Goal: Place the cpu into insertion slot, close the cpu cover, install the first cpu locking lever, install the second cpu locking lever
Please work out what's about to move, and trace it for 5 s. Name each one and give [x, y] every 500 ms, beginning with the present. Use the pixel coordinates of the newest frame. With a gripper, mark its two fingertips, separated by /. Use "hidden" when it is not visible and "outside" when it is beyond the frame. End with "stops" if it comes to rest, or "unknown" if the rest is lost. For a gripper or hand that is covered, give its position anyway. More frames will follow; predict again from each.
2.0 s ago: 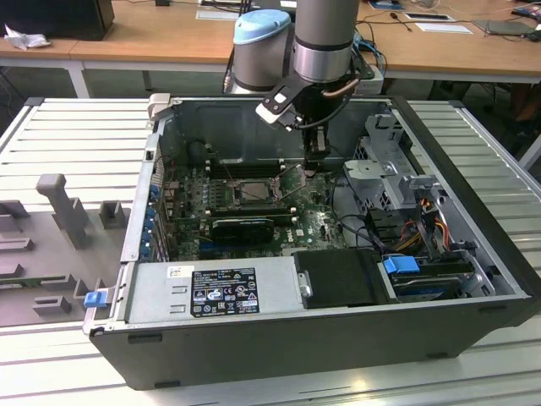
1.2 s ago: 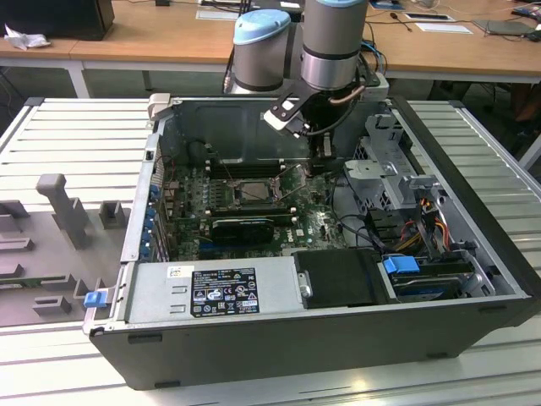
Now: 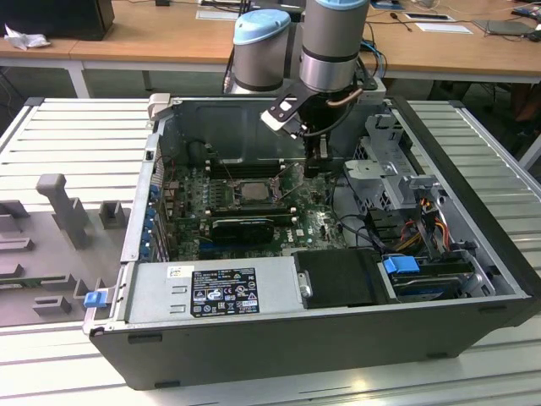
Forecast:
gripper: [310, 176]/[310, 176] [308, 176]/[308, 176] [308, 176]/[308, 176] [307, 176]/[307, 176] [307, 176]/[307, 176] [306, 176]/[306, 176] [306, 176]/[306, 176] [305, 176]/[305, 176] [303, 176]/[303, 176] stops

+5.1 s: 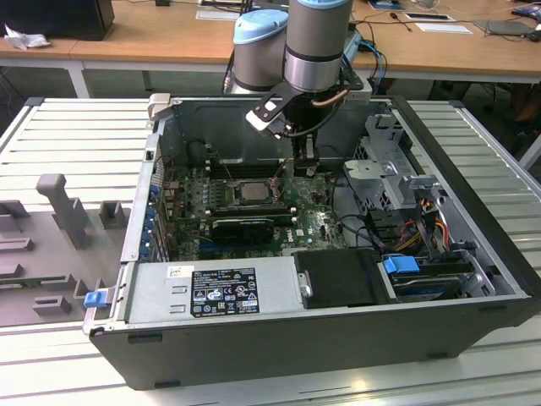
metal CPU socket cover: [283, 178] [282, 178] [281, 177] [280, 177] [278, 177] [277, 177] [271, 180] [258, 189] stops
gripper: [299, 176]/[299, 176] [296, 177]/[296, 176] [294, 177]/[294, 176] [293, 177]/[293, 176] [291, 177]/[291, 176] [287, 177]/[287, 176] [283, 177]/[283, 177] [279, 178]/[279, 177] [277, 179]/[277, 179] stops

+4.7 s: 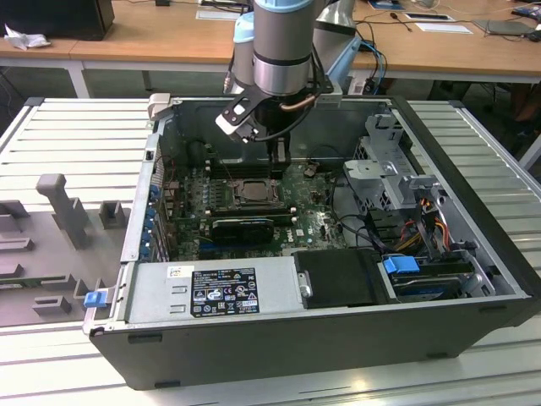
gripper: [275, 179]/[275, 179] [271, 182]/[271, 182] [265, 183]/[265, 183] [260, 184]/[260, 184] [257, 184]/[257, 184] [257, 183]/[257, 183] [257, 181]/[257, 181] [257, 178]/[257, 178] [258, 173]/[258, 173] [258, 170]/[258, 169] [258, 167]/[258, 167]

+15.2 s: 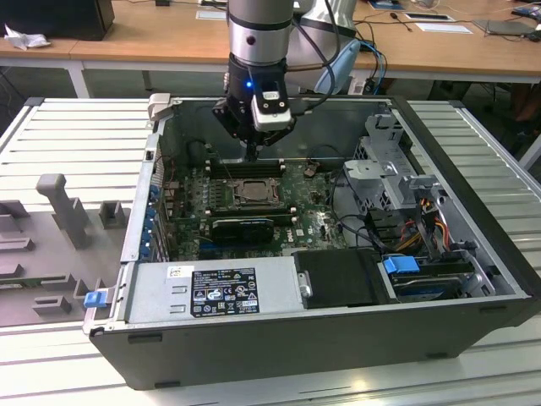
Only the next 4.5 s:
gripper: [252, 161]/[252, 160] [252, 161]/[252, 160] [252, 161]/[251, 161] [252, 161]/[251, 161] [252, 161]/[251, 161] [251, 162]/[251, 162] [246, 162]/[246, 162] [241, 163]/[240, 163] [236, 164]/[236, 164] [228, 165]/[228, 165]

